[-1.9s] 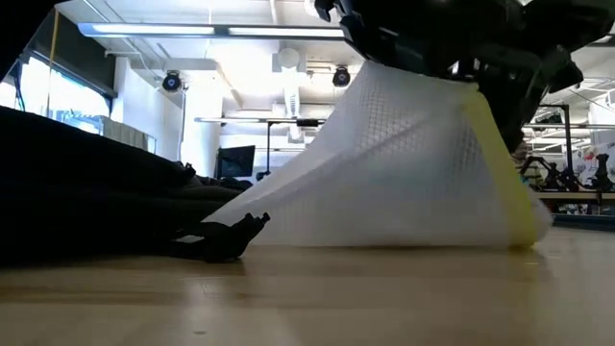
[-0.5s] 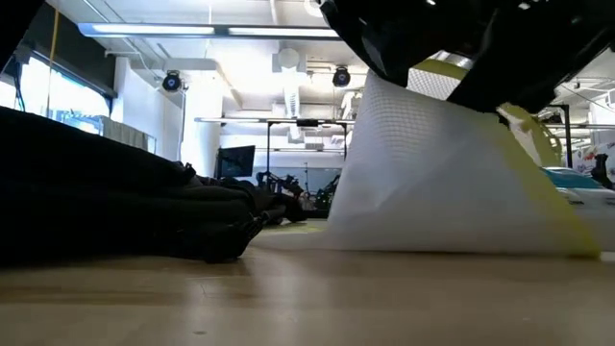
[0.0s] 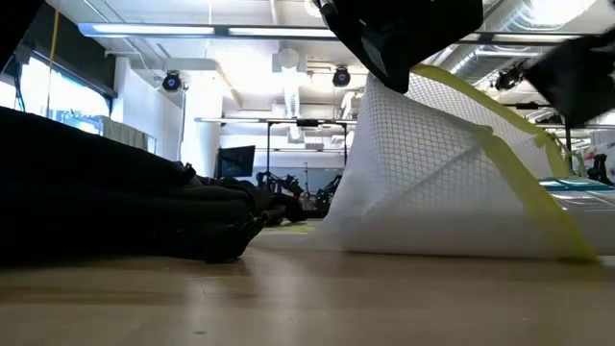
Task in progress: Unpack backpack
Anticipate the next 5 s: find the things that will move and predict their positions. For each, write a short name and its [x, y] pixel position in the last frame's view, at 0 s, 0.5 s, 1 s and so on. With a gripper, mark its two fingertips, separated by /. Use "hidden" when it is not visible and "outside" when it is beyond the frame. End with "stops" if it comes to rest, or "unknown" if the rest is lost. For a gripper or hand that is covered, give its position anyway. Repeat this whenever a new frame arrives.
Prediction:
translucent mesh pouch with green trim: [442, 181] [442, 181] [404, 179] [390, 180] [382, 183] [383, 187] [384, 191] [385, 194] [388, 196] [390, 198] [392, 200]
clear plastic box with teal contents: [567, 202] [557, 200] [437, 192] [403, 191] [389, 192] [389, 195] [389, 198] [390, 200] [392, 200] [397, 200] [405, 201]
light grey USB charger: hidden hidden [463, 229] [462, 228] [461, 227] [461, 227] [461, 227] [461, 227] [461, 227] [471, 227] [496, 226]
left gripper: [402, 94]/[408, 90] [403, 94]/[409, 90] [400, 101]/[409, 97] [400, 104]/[409, 99] [400, 105]/[408, 100] [411, 119]/[421, 119] [422, 133]/[433, 138] [430, 138]/[444, 146] [425, 105]/[449, 112] [418, 96]/[448, 101] [406, 121]/[437, 124]
right gripper: [524, 77]/[569, 127] [571, 159]/[591, 178] [472, 159]/[483, 172] [441, 167]/[453, 184] [428, 178]/[442, 200] [462, 133]/[475, 148] [496, 89]/[507, 97] [526, 69]/[539, 74] [535, 147]/[565, 165] [541, 187]/[578, 210] [543, 171]/[570, 186]

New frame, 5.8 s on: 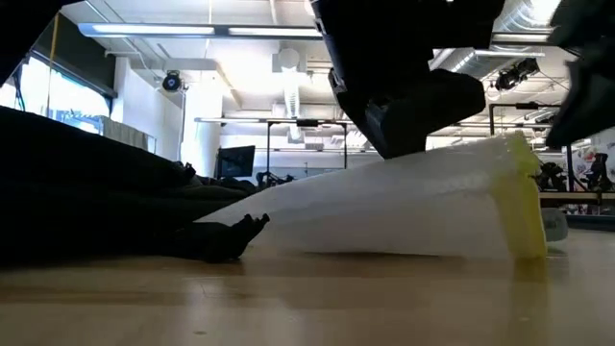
translucent mesh pouch with green trim: [396, 204] [400, 209] [405, 211] [421, 209] [428, 209] [430, 207] [430, 207] [429, 207] [391, 193] [349, 179] [344, 173]
clear plastic box with teal contents: [418, 202] [425, 204] [429, 206] [435, 206] [437, 206] [434, 206] [432, 206] hidden hidden [369, 197] [363, 199]
light grey USB charger: [536, 225] [548, 226] [552, 226] hidden hidden hidden hidden hidden hidden hidden [442, 226]
left gripper: [387, 161]/[421, 160] [400, 146]/[419, 143] [398, 141]/[408, 137] [395, 143]/[405, 139] [394, 144]/[404, 139] [394, 148]/[404, 143] [371, 97]/[384, 92] [494, 186]/[514, 183] [479, 200]/[494, 194] [364, 148]/[374, 143] [315, 142]/[326, 136]
right gripper: [546, 144]/[557, 148] [573, 173]/[584, 176] outside [533, 197]/[548, 202] [546, 197]/[561, 202] [531, 190]/[545, 195] outside outside outside [526, 156]/[568, 187] [483, 177]/[510, 202]

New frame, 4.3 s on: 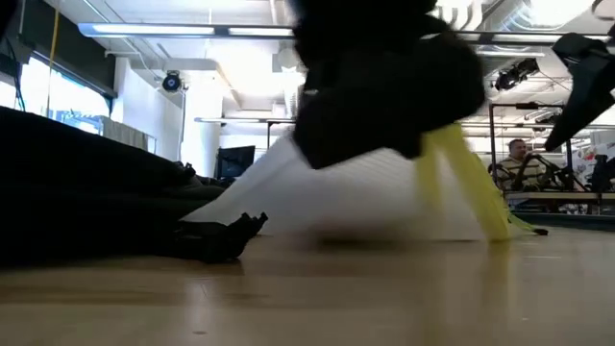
translucent mesh pouch with green trim: [363, 183] [345, 175] [344, 173] [358, 158] [410, 121] [434, 119] [447, 124] [480, 129] [514, 135] [474, 146] [438, 161]
clear plastic box with teal contents: [380, 197] [365, 199] [363, 199] [379, 176] [434, 127] [445, 124] [443, 129] [471, 139] [500, 149] [484, 175] [422, 188]
light grey USB charger: hidden [442, 226] [443, 226] [468, 214] [542, 157] [567, 126] [567, 122] [540, 145] [514, 168] [466, 184] [447, 208]
left gripper: [413, 158]/[423, 149] [327, 144]/[338, 138] [315, 142]/[325, 136] [323, 96]/[333, 91] [335, 10]/[344, 5] [322, 26]/[329, 21] [316, 49]/[323, 44] [355, 66]/[361, 60] [394, 83]/[400, 77] [345, 65]/[355, 59] [284, 105]/[303, 94]
right gripper: [546, 150]/[591, 190] [494, 170]/[526, 199] [482, 183]/[503, 199] [523, 173]/[536, 177] outside outside [569, 17]/[586, 23] outside outside [489, 35]/[507, 40] [473, 65]/[495, 67]

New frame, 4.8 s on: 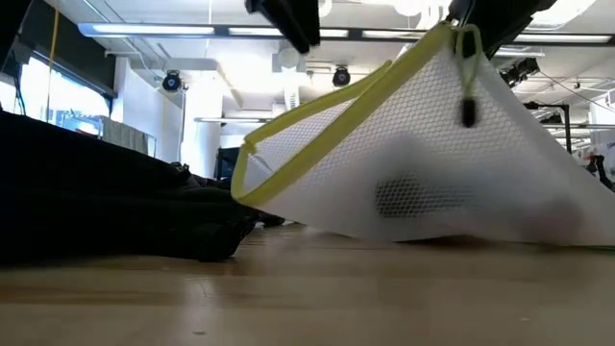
translucent mesh pouch with green trim: [442, 159] [433, 164] [425, 185] [442, 196] [472, 199] [485, 209] [485, 208] [483, 202] [479, 200] [471, 213] [482, 203]
clear plastic box with teal contents: [452, 183] [387, 194] [388, 191] [413, 189] [452, 188] [452, 190] [453, 190] [463, 189] [469, 190] [461, 200] [477, 193]
light grey USB charger: [447, 199] [447, 218] [503, 231] [509, 234] [474, 236] [471, 236] [468, 236] [446, 234] [427, 233] [423, 235] [437, 232]
left gripper: [303, 54]/[316, 45] [262, 165]/[288, 151] [300, 217]/[326, 208] [333, 229]/[350, 228] [370, 188]/[382, 180] [336, 164]/[369, 150] [310, 178]/[381, 154] [292, 163]/[336, 152] [280, 147]/[303, 146] [294, 172]/[340, 158] [315, 232]/[380, 211]
right gripper: [466, 58]/[483, 62] [481, 73]/[508, 74] [502, 117]/[542, 118] [525, 183]/[561, 191] [577, 207]/[611, 218] [596, 197]/[613, 204] outside outside [485, 143]/[509, 147] [490, 130]/[512, 132] [502, 120]/[525, 122]

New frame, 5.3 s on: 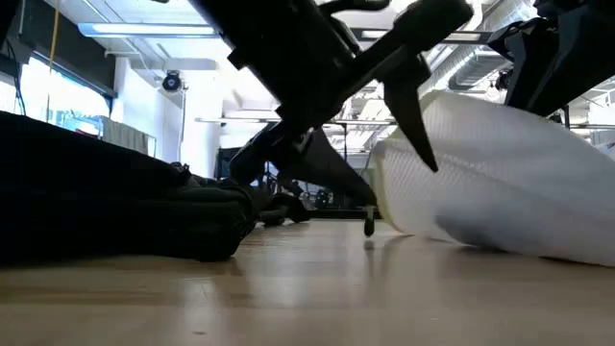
translucent mesh pouch with green trim: [504, 183] [500, 195] [495, 207] [495, 211] [509, 207] [508, 197] [500, 192] [490, 188] [444, 166] [398, 143] [384, 128]
clear plastic box with teal contents: [509, 178] [504, 187] [500, 197] [500, 200] [511, 196] [514, 188] [509, 185] [504, 182] [476, 168] [448, 154] [450, 133]
light grey USB charger: [466, 228] [459, 230] [452, 233] [452, 233] [466, 229] [467, 222] [459, 219] [450, 214] [400, 189] [351, 164] [328, 144]
left gripper: [379, 204]/[436, 171] [366, 205]/[414, 163] [354, 207]/[392, 155] [366, 230]/[403, 194] [374, 189]/[389, 178] [375, 138]/[380, 132] [368, 120]/[372, 113] [360, 115]/[364, 108] [332, 83]/[336, 76] [303, 50]/[307, 44] outside
right gripper: [504, 117]/[528, 120] [507, 119]/[531, 121] [509, 120]/[534, 121] [510, 119]/[535, 120] [531, 103]/[565, 101] [498, 97]/[522, 96] [469, 117]/[487, 118] [483, 143]/[515, 148] [471, 115]/[493, 119] [459, 86]/[471, 90] [480, 57]/[488, 61]

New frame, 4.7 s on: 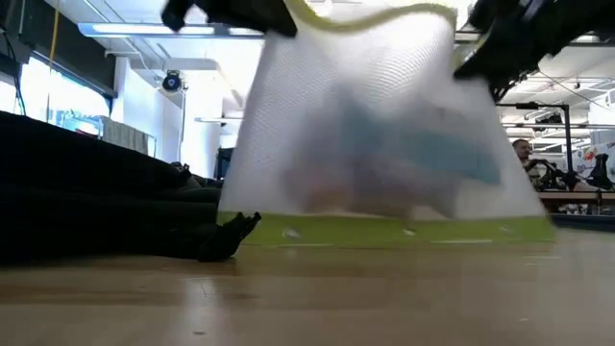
translucent mesh pouch with green trim: [380, 135] [388, 124] [400, 122] [424, 152] [430, 163] [444, 159] [450, 157] [454, 155] [449, 150] [414, 132] [379, 113]
clear plastic box with teal contents: [437, 149] [459, 122] [487, 99] [534, 95] [537, 113] [530, 127] [534, 115] [542, 96] [545, 78] [530, 57] [515, 37]
light grey USB charger: [332, 154] [325, 138] [331, 137] [384, 188] [410, 193] [397, 196] [398, 203] [404, 210] [405, 207] [386, 159] [368, 111]
left gripper: [291, 37]/[296, 31] outside outside outside [361, 42]/[374, 20] [363, 50]/[370, 39] [380, 45]/[386, 36] [401, 37]/[408, 28] [418, 30]/[426, 21] outside outside
right gripper: [455, 75]/[462, 79] [497, 45]/[505, 49] [531, 21]/[540, 25] outside outside outside outside outside outside outside outside

